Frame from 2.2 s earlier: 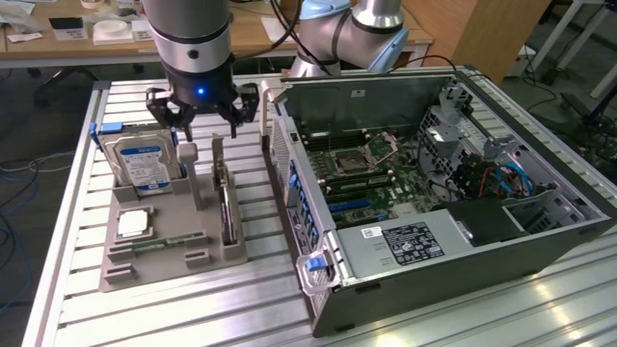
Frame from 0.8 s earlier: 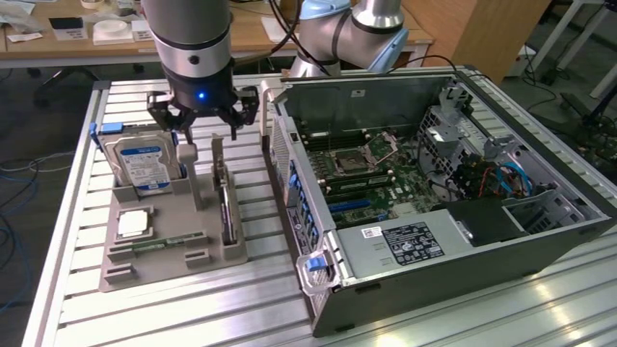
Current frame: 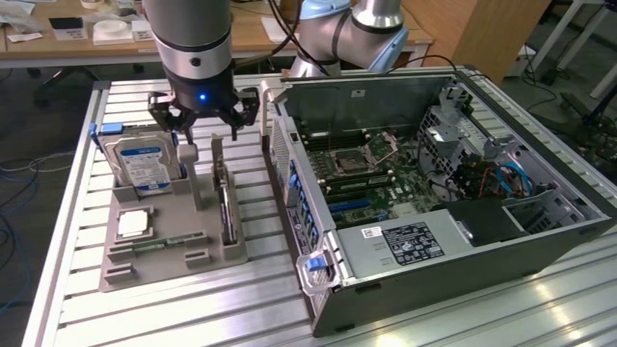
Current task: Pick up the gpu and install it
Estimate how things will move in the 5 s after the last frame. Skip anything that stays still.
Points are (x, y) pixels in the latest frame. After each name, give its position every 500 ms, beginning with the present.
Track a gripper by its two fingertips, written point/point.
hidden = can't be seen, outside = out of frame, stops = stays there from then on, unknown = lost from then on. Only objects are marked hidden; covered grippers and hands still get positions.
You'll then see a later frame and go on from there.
gripper: (231, 137)/(192, 140) (236, 137)/(197, 140) (237, 137)/(198, 140) (237, 137)/(199, 140) (236, 135)/(197, 138) (236, 134)/(197, 137) (237, 136)/(197, 139) (238, 142)/(198, 145) (239, 149)/(198, 153) (240, 151)/(199, 155) (241, 159)/(200, 164)

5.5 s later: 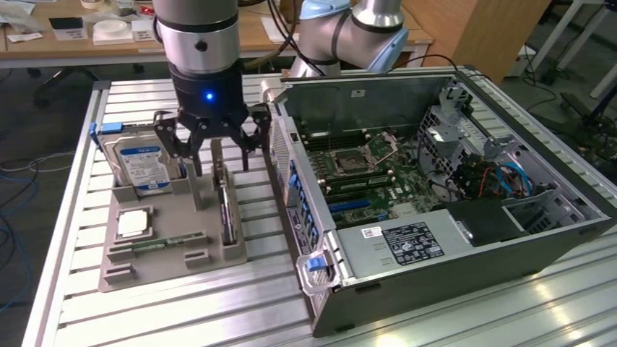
gripper: (243, 167)/(200, 171) (243, 173)/(201, 177) (244, 177)/(202, 181) (244, 181)/(203, 186) (244, 185)/(204, 190) (244, 189)/(205, 194) (244, 192)/(205, 197) (243, 194)/(204, 199) (243, 197)/(204, 202) (242, 200)/(205, 206) (242, 203)/(205, 209)

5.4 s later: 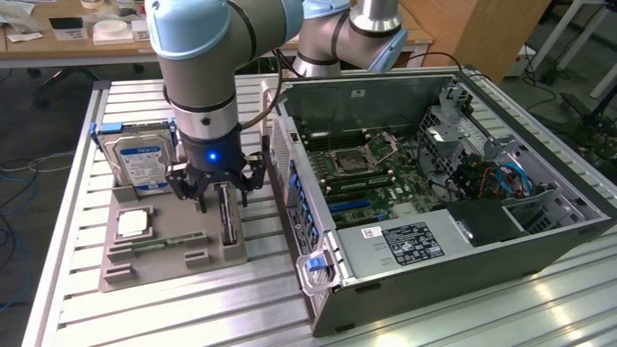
graphics card with metal bracket: (225, 202) (225, 202) (225, 202) (225, 202) (225, 202) (224, 199) (223, 194) (222, 189) (220, 178) (218, 169) (217, 158)
gripper: (242, 204)/(205, 209) (242, 204)/(205, 209) (238, 206)/(210, 210) (236, 207)/(212, 210) (230, 208)/(219, 210) (230, 207)/(218, 208) (229, 200)/(217, 201) (228, 192)/(216, 194) (227, 183)/(215, 184) (226, 173)/(213, 174) (225, 162)/(212, 163)

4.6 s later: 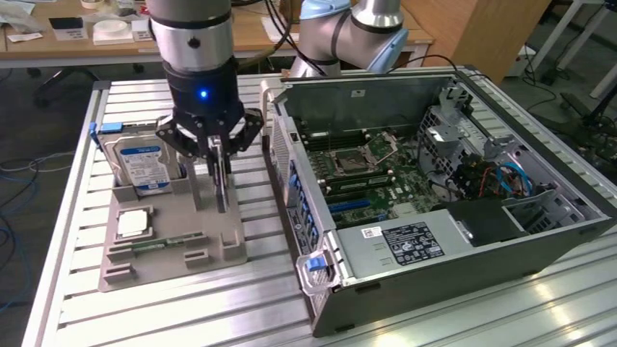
graphics card with metal bracket: (218, 167) (217, 156) (215, 144) (213, 132) (212, 118) (210, 105) (210, 95) (213, 91) (228, 90) (240, 90) (248, 90)
gripper: (226, 170)/(213, 172) (225, 160)/(211, 161) (223, 148)/(210, 149) (222, 135)/(208, 137) (221, 122)/(206, 123) (219, 109)/(204, 110) (218, 95)/(202, 97) (221, 95)/(205, 96) (233, 94)/(218, 95) (245, 93)/(230, 94) (253, 93)/(238, 94)

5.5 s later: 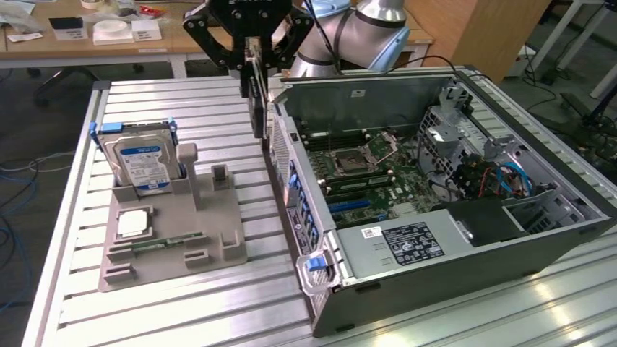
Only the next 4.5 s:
graphics card with metal bracket: (256, 90) (264, 90) (273, 90) (280, 90) (285, 90) (293, 90) (300, 90) (303, 89) (307, 89) (309, 89)
gripper: (260, 93)/(245, 94) (266, 94)/(252, 94) (276, 93)/(261, 94) (282, 93)/(268, 94) (287, 92)/(273, 93) (293, 92)/(279, 93) (299, 91)/(285, 92) (303, 91)/(289, 92) (307, 91)/(293, 92) (311, 90)/(298, 91)

